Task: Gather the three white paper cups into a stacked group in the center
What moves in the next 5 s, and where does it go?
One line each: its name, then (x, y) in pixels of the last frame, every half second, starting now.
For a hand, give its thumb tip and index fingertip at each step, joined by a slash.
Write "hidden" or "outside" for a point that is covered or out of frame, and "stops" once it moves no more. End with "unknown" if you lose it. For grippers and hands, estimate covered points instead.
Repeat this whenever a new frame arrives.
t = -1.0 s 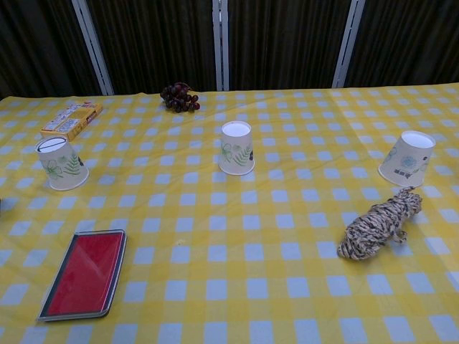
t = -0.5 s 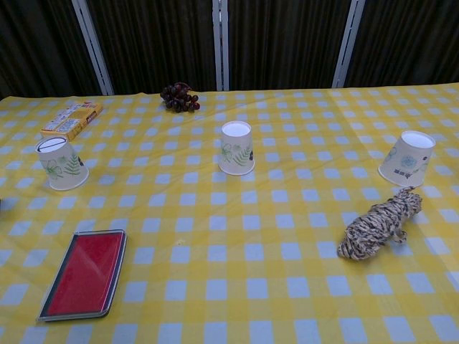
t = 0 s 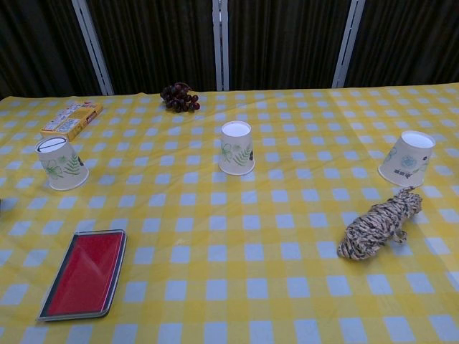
white paper cup with black line: (63, 164) (63, 164) (63, 164) (64, 163) (89, 155) (148, 141) (192, 145) (206, 148) stops
left robot hand: outside (1, 148)/(29, 100) (31, 161)/(56, 126) (43, 162)/(64, 134) (71, 151)/(89, 127) (131, 136)/(147, 113) (180, 140)/(193, 118) (196, 143)/(209, 120) (180, 145)/(198, 90) (38, 120)/(51, 36) outside

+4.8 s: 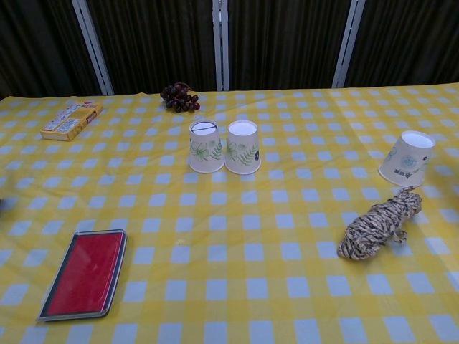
white paper cup with blue flower: (407, 159) (407, 159) (408, 159) (404, 153) (377, 119) (288, 78) (234, 87) (231, 100) (232, 107) stops
right robot hand: outside outside (421, 153)/(402, 122) (420, 148)/(406, 124) (394, 115)/(383, 89) (304, 71)/(295, 43) (246, 82)/(237, 53) (240, 95)/(232, 68) (240, 102)/(231, 72) (244, 99)/(231, 57) (320, 94)/(307, 37)

